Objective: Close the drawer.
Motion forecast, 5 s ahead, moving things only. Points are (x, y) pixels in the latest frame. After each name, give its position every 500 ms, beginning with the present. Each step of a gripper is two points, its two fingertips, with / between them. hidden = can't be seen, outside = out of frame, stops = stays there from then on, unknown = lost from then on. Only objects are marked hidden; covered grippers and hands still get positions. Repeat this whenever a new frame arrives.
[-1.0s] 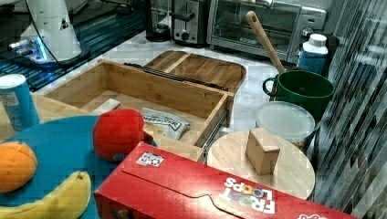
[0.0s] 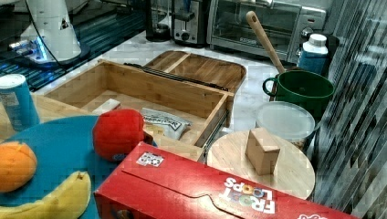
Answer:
wooden drawer with black handle: (144, 109) (144, 109) (144, 109) (144, 109) (144, 109) (143, 110) (141, 111) (138, 114) (129, 123) (116, 137) (104, 149)
black robot gripper: outside outside outside outside (181, 68)/(183, 68) (178, 71)/(181, 71) (174, 77)/(177, 77) (169, 83)/(172, 83) (164, 91)/(167, 91) (149, 101)/(153, 102) (138, 110)/(142, 111)

